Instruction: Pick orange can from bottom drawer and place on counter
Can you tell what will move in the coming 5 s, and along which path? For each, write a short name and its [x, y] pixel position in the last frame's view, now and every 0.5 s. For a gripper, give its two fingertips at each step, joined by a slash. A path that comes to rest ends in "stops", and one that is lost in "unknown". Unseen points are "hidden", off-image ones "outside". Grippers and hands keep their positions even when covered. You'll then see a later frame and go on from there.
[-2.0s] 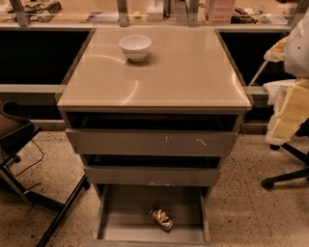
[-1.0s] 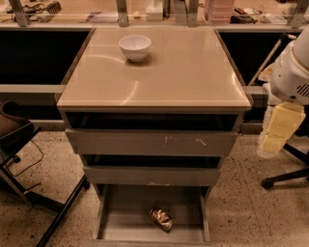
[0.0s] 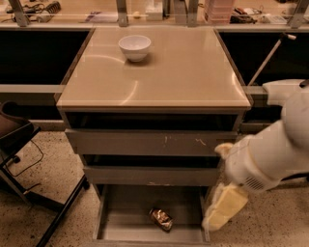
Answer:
robot gripper: [209, 227]/[217, 150] [177, 245]/[192, 185] outside [170, 245]/[182, 237] [170, 245]/[186, 218] [169, 236]/[190, 203] [168, 237]/[188, 206] [152, 225]/[175, 202] [144, 219]/[168, 201] [146, 218]/[169, 203] [155, 211]/[178, 203]

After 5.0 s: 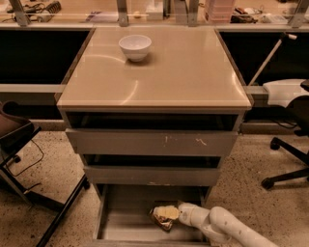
crumpled orange can: [161, 219] [161, 219] [161, 219] [161, 219] [158, 214] [156, 209] [157, 208] [155, 209] [154, 206] [176, 202] [198, 199]
robot gripper: [155, 211]/[178, 203] [152, 213]/[175, 203] [144, 218]/[170, 206] [143, 218]/[167, 209] [142, 219]/[165, 209] [143, 218]/[163, 210] [144, 217]/[162, 210] [147, 217]/[160, 212] [150, 215]/[161, 211] [171, 209]/[182, 206] [194, 206]/[205, 203]

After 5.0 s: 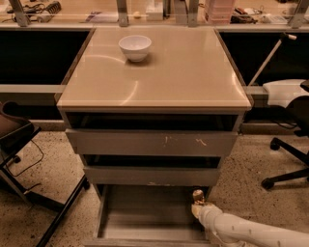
crumpled orange can: [198, 199] [201, 197] [205, 198] [225, 204] [236, 207] [234, 201] [237, 196] [244, 196] [248, 192] [249, 186] [250, 180]
robot gripper: [194, 206]/[205, 203] [196, 206]/[208, 202] [200, 207]/[212, 204] [218, 214]/[232, 211] [228, 218]/[246, 216] [226, 213]/[246, 211] [228, 207]/[250, 206] [235, 209]/[258, 207] [239, 206]/[263, 202] [240, 200]/[265, 196] [241, 195]/[267, 189]

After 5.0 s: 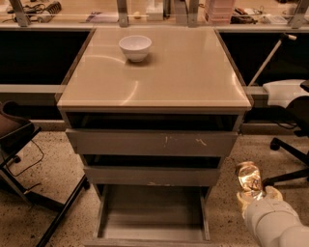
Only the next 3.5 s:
crumpled orange can: [250, 180] [239, 154] [228, 128] [215, 100] [198, 68] [166, 63] [143, 55] [143, 47]
robot gripper: [241, 195]/[267, 189] [230, 170]/[257, 161] [220, 144]/[246, 133] [208, 117]/[234, 104] [192, 87]/[217, 72] [163, 80]/[183, 66] [143, 68]/[157, 56] [142, 61]/[157, 49]

